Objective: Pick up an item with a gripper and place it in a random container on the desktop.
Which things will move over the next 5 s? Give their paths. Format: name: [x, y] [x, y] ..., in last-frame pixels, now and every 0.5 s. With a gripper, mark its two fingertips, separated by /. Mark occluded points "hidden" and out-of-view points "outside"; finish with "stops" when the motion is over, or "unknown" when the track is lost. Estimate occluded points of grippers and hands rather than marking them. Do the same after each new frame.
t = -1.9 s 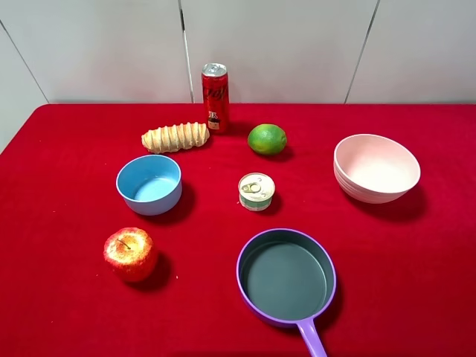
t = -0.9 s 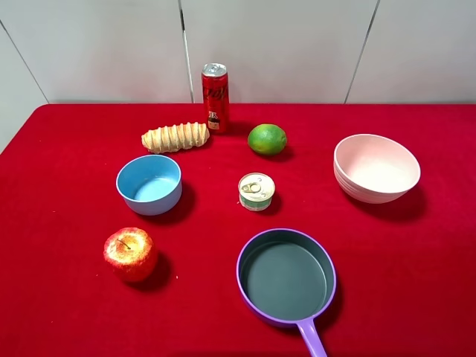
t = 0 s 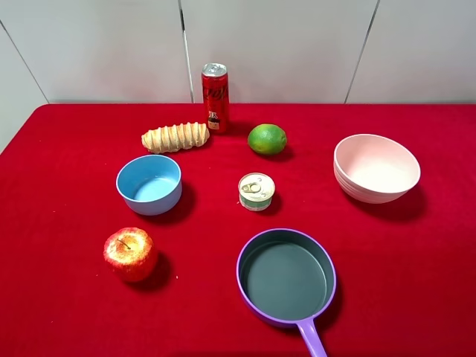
black robot gripper: outside outside outside [425, 118]/[420, 106] [367, 93]/[361, 83] [338, 95]/[332, 86] [309, 97]/[303, 89] [285, 111]/[281, 104] [260, 123]/[257, 116] [258, 132]/[257, 123] [260, 143]/[260, 132]

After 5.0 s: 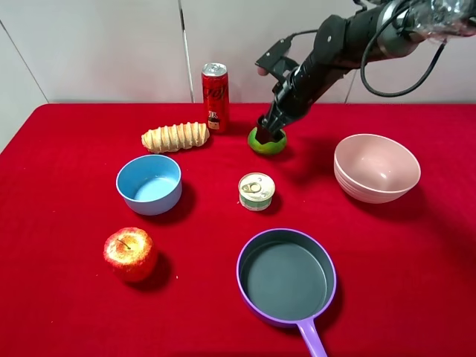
green lime: [267, 139] [267, 139] [268, 139] [269, 138] [270, 137] [267, 124] [266, 120] [282, 138] [300, 160] [301, 198] [300, 218]
black robot gripper: [260, 143]/[260, 132] [260, 152]/[262, 136] [261, 157]/[264, 139] [261, 155]/[265, 138] [262, 154]/[266, 138] [258, 142]/[262, 126] [255, 137]/[260, 121] [269, 156]/[273, 139] [286, 181]/[289, 160] [287, 223]/[291, 199] [286, 245]/[290, 220]

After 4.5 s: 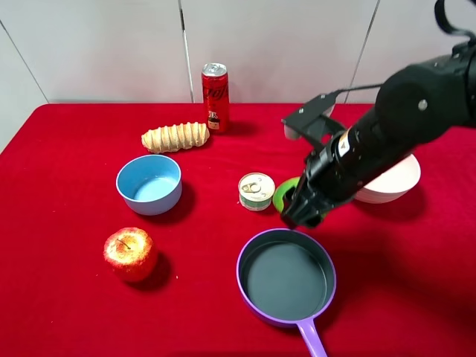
green lime: [301, 199] [299, 218] [298, 238] [296, 250] [296, 253] [295, 253] [297, 255] [299, 262] [300, 270] stops
black robot gripper: [287, 225]/[291, 201] [286, 246]/[290, 221] [285, 267]/[288, 240] [283, 279]/[287, 253] [281, 280]/[286, 255] [280, 280]/[286, 255] [281, 281]/[287, 257] [281, 280]/[284, 255] [279, 276]/[280, 251] [284, 276]/[282, 259] [309, 267]/[303, 257]

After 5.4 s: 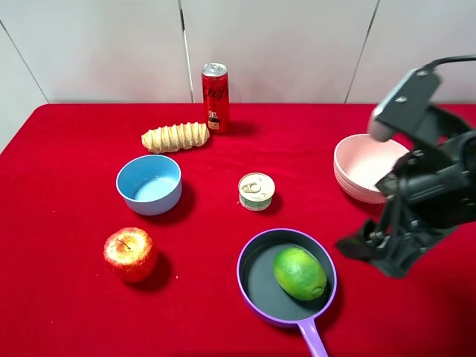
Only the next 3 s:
black robot gripper: [344, 254]/[337, 244] [428, 222]/[419, 209] outside outside outside outside outside

